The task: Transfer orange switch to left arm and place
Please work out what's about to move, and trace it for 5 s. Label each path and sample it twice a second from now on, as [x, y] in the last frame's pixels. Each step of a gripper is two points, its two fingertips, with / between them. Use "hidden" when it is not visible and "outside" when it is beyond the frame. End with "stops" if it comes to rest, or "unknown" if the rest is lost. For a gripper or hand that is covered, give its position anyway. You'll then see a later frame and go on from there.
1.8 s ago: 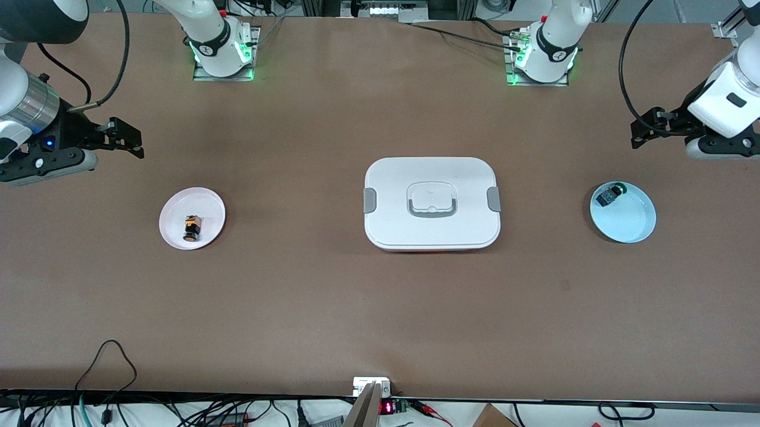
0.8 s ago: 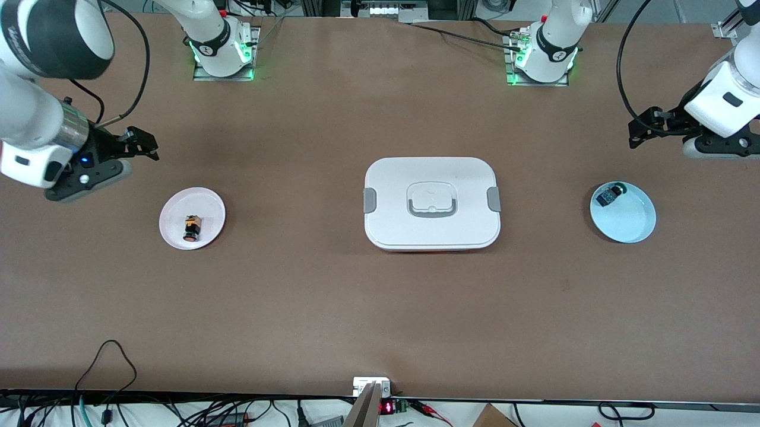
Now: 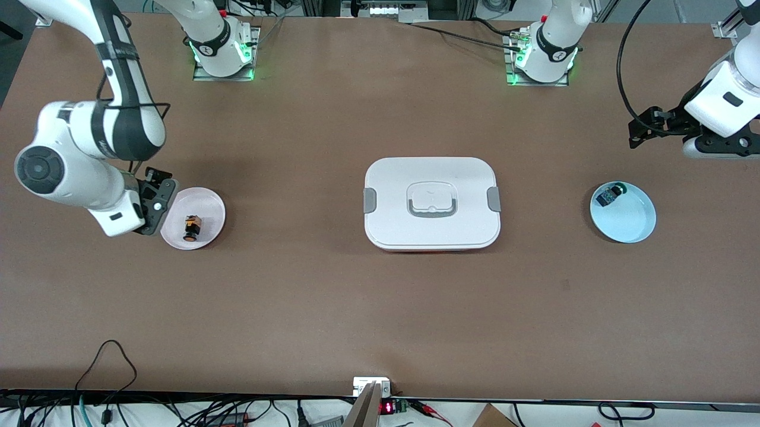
orange and black switch: [191, 228] [191, 228] [191, 228] [191, 228] [191, 228] [191, 228] [191, 228] [191, 228] [191, 228] [191, 228] [219, 222]
robot's right gripper: [155, 222]/[170, 190] [170, 234]/[179, 203] [172, 237]/[181, 208] [175, 242]/[183, 213] [179, 243]/[187, 214] [181, 244]/[188, 215] [182, 245]/[189, 216] [186, 244]/[193, 216] [187, 242]/[193, 219] [188, 242]/[193, 220] [215, 238]/[220, 215]

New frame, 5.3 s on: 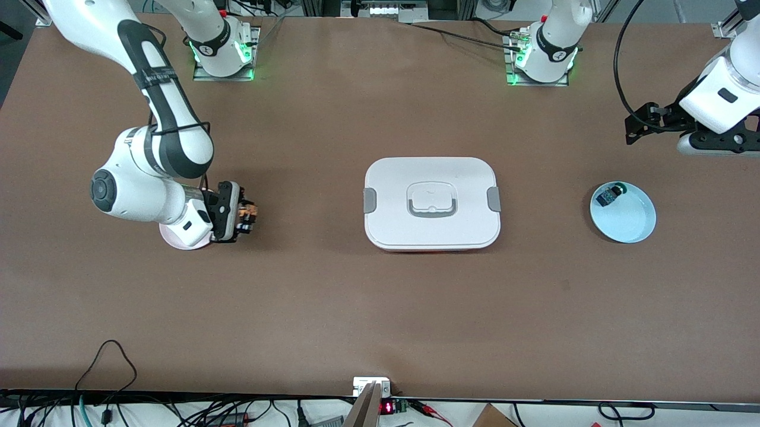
orange and black switch: [247, 217] [297, 204] [358, 190] [424, 175] [437, 180] [437, 183] [436, 186] [436, 187] [436, 187] [441, 187] [480, 183]
robot's left gripper: [629, 141]/[678, 142] [611, 134]/[657, 137] [560, 122]/[585, 130] [521, 143]/[526, 149] [475, 151]/[483, 156] [472, 182]/[474, 178] [436, 187]/[441, 183] [427, 184]/[429, 182] [426, 183]/[429, 182] [429, 182]/[432, 181] [473, 176]/[479, 178]
robot's right gripper: [247, 230]/[251, 205] [297, 219]/[301, 190] [366, 203]/[367, 170] [429, 192]/[435, 158] [440, 197]/[447, 163] [440, 199]/[448, 165] [439, 203]/[446, 169] [438, 205]/[446, 171] [438, 205]/[446, 171] [431, 212]/[441, 168] [384, 238]/[392, 193]

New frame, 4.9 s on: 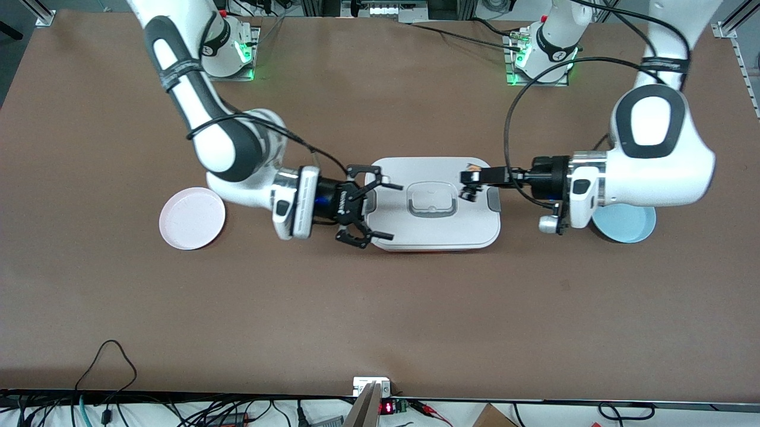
orange and black switch: [471, 183] [529, 184] [593, 192] [635, 207] [635, 215] [629, 218] stops
robot's left gripper: [461, 177]/[466, 179] [524, 172]/[533, 178] [592, 180]/[601, 190] [639, 198]/[644, 210] [636, 210]/[640, 221] [630, 214]/[633, 225] [633, 206]/[640, 228] [644, 191]/[652, 222] [666, 167]/[678, 202] [650, 144]/[680, 172] [636, 148]/[682, 161]
robot's right gripper: [395, 235]/[404, 190] [294, 236]/[291, 190] [196, 201]/[193, 156] [146, 177]/[159, 136] [110, 169]/[140, 138] [100, 150]/[144, 133] [104, 182]/[150, 170] [116, 166]/[161, 162] [104, 164]/[149, 162] [95, 170]/[142, 167] [97, 169]/[144, 167]

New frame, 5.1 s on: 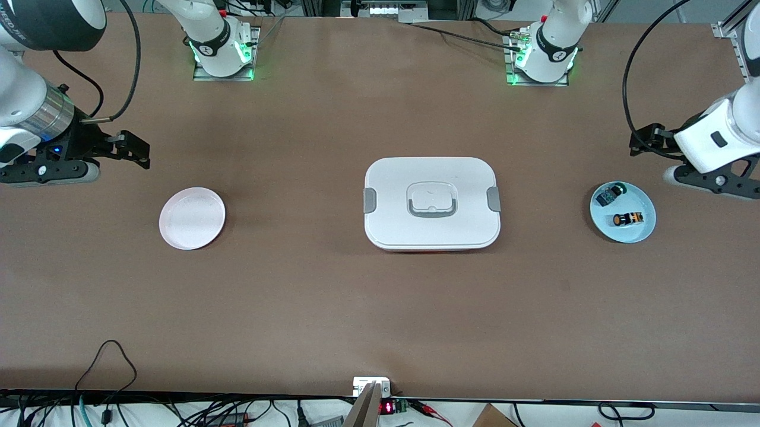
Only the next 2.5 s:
robot's left gripper: [634, 151]/[682, 162] [637, 156]/[684, 151] [627, 151]/[673, 147] [626, 152]/[673, 148] [628, 162]/[674, 158] [624, 162]/[670, 159]

